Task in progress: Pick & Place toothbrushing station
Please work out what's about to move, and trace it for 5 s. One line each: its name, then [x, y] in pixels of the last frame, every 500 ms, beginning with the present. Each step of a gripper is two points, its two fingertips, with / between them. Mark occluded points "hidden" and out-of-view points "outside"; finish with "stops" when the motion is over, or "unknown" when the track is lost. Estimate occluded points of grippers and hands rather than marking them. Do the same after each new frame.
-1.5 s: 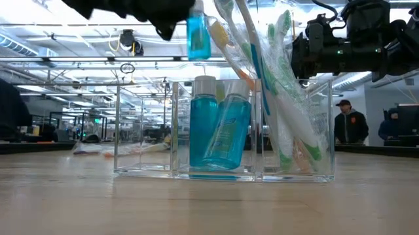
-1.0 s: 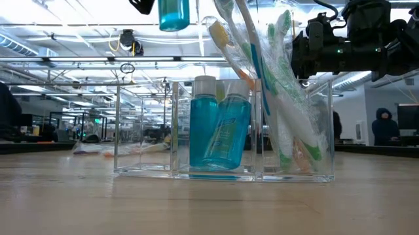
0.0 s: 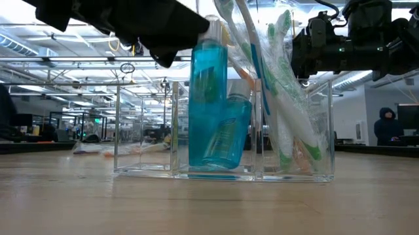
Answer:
blue mouthwash bottle: [209, 67] [221, 81] [233, 96] [243, 109] [241, 116] [240, 119] stops
robot's left gripper: [208, 37]/[204, 29] [211, 52]/[206, 44] [226, 80]/[222, 74] [228, 81]/[222, 72] [229, 64]/[217, 42] outside [157, 20]/[150, 8] [133, 50]/[130, 42] [129, 78]/[130, 76] [107, 108]/[117, 107] [100, 139]/[112, 137]
robot's right gripper: [261, 57]/[263, 68] [261, 57]/[263, 67] [261, 57]/[263, 68] [262, 57]/[263, 68] [262, 58]/[263, 69] [262, 56]/[263, 67] [297, 53]/[297, 64] [309, 69]/[307, 77] [315, 68]/[313, 77] stops

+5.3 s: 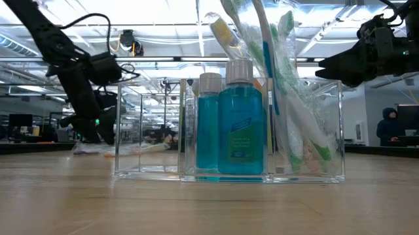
wrapped blue toothbrush: [106, 149] [96, 149] [100, 140] [114, 100] [123, 66] [132, 32] [148, 23] [177, 52] [185, 78] [183, 88] [183, 88]
robot's left gripper: [102, 146]/[114, 145] [94, 152]/[104, 152] [101, 149]/[102, 149] [139, 81]/[139, 81] [112, 23]/[112, 22] [128, 2]/[127, 1] outside [199, 36]/[199, 34] [203, 52]/[199, 36] [199, 18]/outside [151, 45]/[157, 39]

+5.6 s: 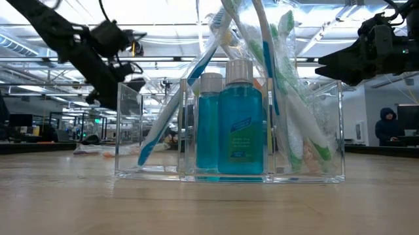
wrapped purple toothbrush: [123, 148] [122, 148] [122, 148] [121, 148] [119, 143] [127, 118] [134, 50] [138, 4] [155, 9] [177, 40] [177, 67]
robot's left gripper: [132, 114]/[141, 113] [135, 136]/[144, 135] [134, 139]/[143, 141] [135, 148]/[144, 149] [139, 148]/[140, 149] [154, 115]/[155, 115] [172, 7]/[172, 6] outside outside outside [197, 3]/outside

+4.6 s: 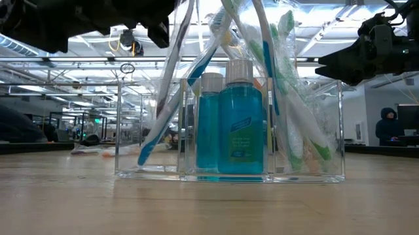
wrapped purple toothbrush: [177, 42] [177, 73] [178, 80] [184, 89] [187, 93] stops
robot's left gripper: outside [197, 8]/[196, 6] [203, 25]/[200, 18] [208, 32]/[204, 18] [201, 0]/outside [159, 24]/[168, 13] [143, 86]/[155, 82] [121, 131]/[135, 131] [128, 143]/[141, 142] [117, 148]/[130, 149] [124, 148]/[130, 148]

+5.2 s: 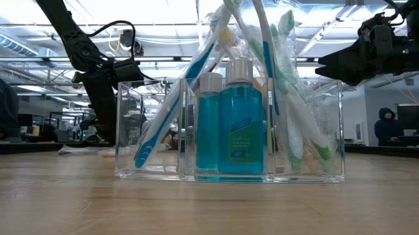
wrapped dark purple toothbrush: [94, 149] [115, 119] [134, 79] [142, 16] [146, 12] [180, 23] [183, 52] [175, 71] [172, 86] [172, 91] [172, 91]
robot's left gripper: [121, 150]/[125, 150] [135, 135]/[136, 135] [176, 50]/[176, 49] outside outside outside outside outside [210, 16]/[209, 12] [211, 39]/[213, 27] [206, 20]/[208, 7]

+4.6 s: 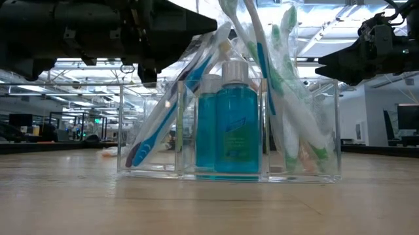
wrapped red toothbrush: [134, 149] [134, 149] [134, 149] [134, 149] [134, 149] [133, 149] [131, 149] [127, 149] [121, 149] [125, 124] [147, 54]
robot's left gripper: [211, 36]/[212, 24] [204, 18]/[207, 1] outside [147, 30]/[162, 24] [140, 107]/[155, 105] [141, 138]/[156, 138] [135, 144]/[150, 146] [137, 146]/[145, 147] [140, 147]/[143, 147] [148, 125]/[149, 125] [177, 47]/[177, 47]

